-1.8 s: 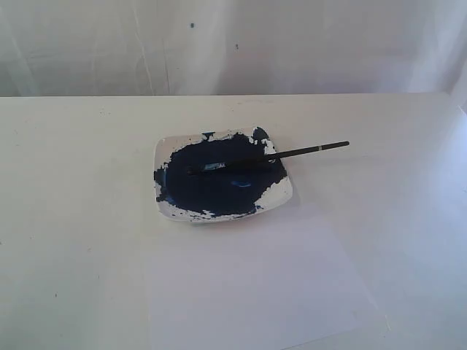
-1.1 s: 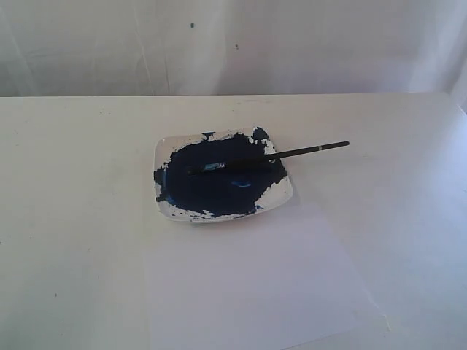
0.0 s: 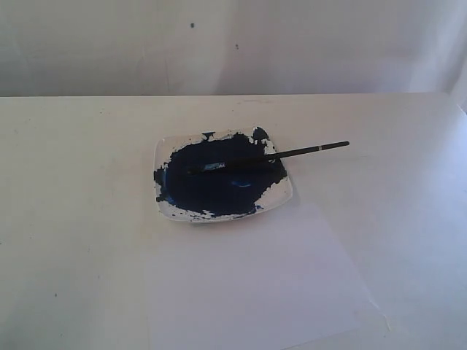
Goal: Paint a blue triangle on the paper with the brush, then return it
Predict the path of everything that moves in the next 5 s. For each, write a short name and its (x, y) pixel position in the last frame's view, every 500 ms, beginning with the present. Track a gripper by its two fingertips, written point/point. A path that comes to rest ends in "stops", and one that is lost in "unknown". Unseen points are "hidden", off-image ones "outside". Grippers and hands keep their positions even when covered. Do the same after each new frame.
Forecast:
black paintbrush: (269, 157) (269, 157) (269, 157) (269, 157) (269, 157) (269, 157) (269, 157) (268, 158) (267, 158) (266, 158) (258, 136)
robot's right gripper: outside outside (414, 208)/(414, 208) (371, 153)/(374, 156) (309, 144)/(316, 161) (293, 141)/(299, 157) (291, 144)/(296, 160) (290, 148)/(295, 163) (288, 146)/(293, 161) (287, 148)/(289, 155) (280, 113)/(283, 118)

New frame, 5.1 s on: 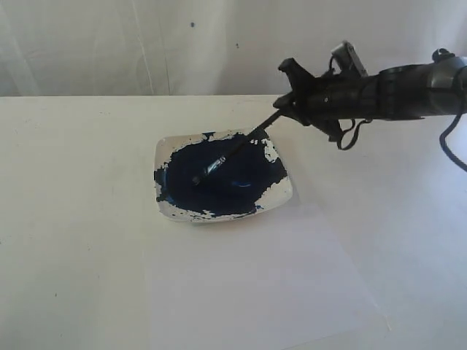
black paintbrush: (256, 132) (236, 85) (239, 86) (242, 88) (233, 98) (231, 102) (237, 84) (254, 82) (251, 88) (223, 101) (208, 107)
robot's right gripper: (272, 102)/(275, 106) (225, 63)/(228, 63) (212, 70)/(214, 66) (224, 79)/(227, 75) (213, 90)/(215, 86) (212, 94)/(215, 89) (212, 78)/(215, 74) (244, 68)/(248, 65) (225, 78)/(229, 75) (195, 93)/(199, 89) (185, 97)/(189, 93)

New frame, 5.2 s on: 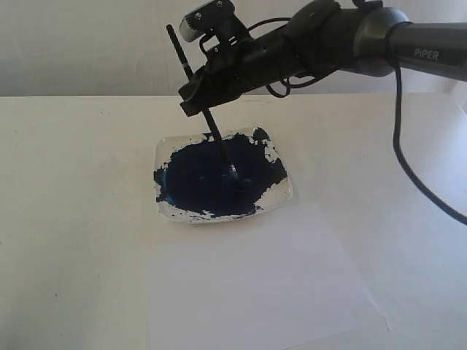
black paintbrush: (205, 108) (201, 102) (215, 87) (229, 71) (242, 56) (255, 74) (263, 91) (267, 106) (265, 118) (234, 142) (215, 157)
robot's left gripper: outside outside outside outside outside outside outside (133, 247)/(134, 249) (169, 278)/(170, 280) (170, 272)/(171, 273) (168, 276)/(169, 277)
robot's right gripper: (181, 95)/(186, 91) (179, 84)/(183, 80) (184, 26)/(189, 25) (214, 25)/(217, 24) outside outside (252, 50)/(255, 49) (251, 59)/(254, 58) (252, 76)/(255, 74) (201, 127)/(204, 122) (190, 140)/(193, 135)

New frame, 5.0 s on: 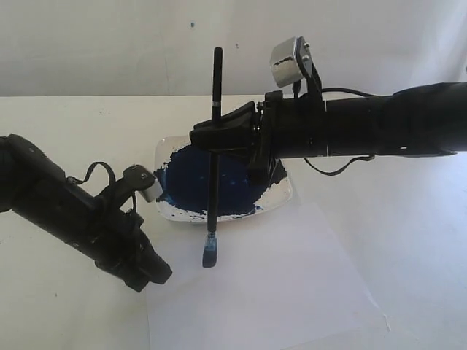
black paintbrush: (215, 157) (216, 157) (221, 158) (230, 156) (244, 152) (264, 145) (278, 139) (282, 119) (272, 115) (243, 143) (230, 147)
robot's left gripper: (168, 276)/(169, 277) (168, 286)/(170, 287) stops
robot's right gripper: (190, 140)/(193, 135) (192, 140)/(195, 135) (197, 140)/(201, 135) (206, 139)/(209, 134) (220, 137)/(223, 132) (242, 131)/(246, 127) (257, 128)/(260, 123) (257, 100)/(260, 95) (245, 104)/(252, 101) (212, 125)/(218, 121) (191, 125)/(198, 122)

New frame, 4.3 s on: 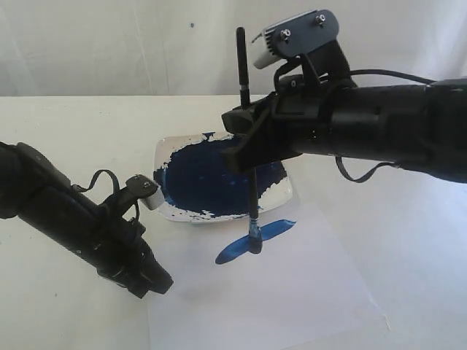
black paintbrush: (248, 141) (235, 145) (223, 150) (221, 153) (227, 156) (225, 155) (224, 154) (225, 155) (244, 157) (285, 151) (306, 139)
robot's right gripper: (224, 124)/(230, 119) (196, 117)/(202, 114) (193, 131)/(199, 128) (197, 128)/(203, 125) (205, 132)/(211, 130) (227, 125)/(234, 122) (202, 122)/(209, 120) (204, 127)/(211, 125) (217, 137)/(224, 136) (269, 133)/(276, 131) (287, 112)/(295, 110)

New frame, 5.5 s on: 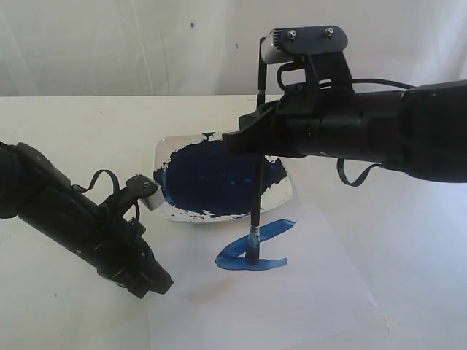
black paintbrush: (258, 151) (265, 160) (281, 158) (310, 153) (317, 137) (307, 124) (302, 120) (301, 117) (301, 120) (301, 125) (303, 130)
robot's right gripper: (239, 126)/(246, 124) (246, 134)/(253, 132) (258, 133)/(265, 130) (300, 126)/(308, 124) (306, 116)/(314, 114) (289, 100)/(297, 99) (293, 93)/(301, 92) (294, 90)/(302, 89) (293, 90)/(301, 90) (293, 100)/(301, 99) (294, 107)/(302, 107)

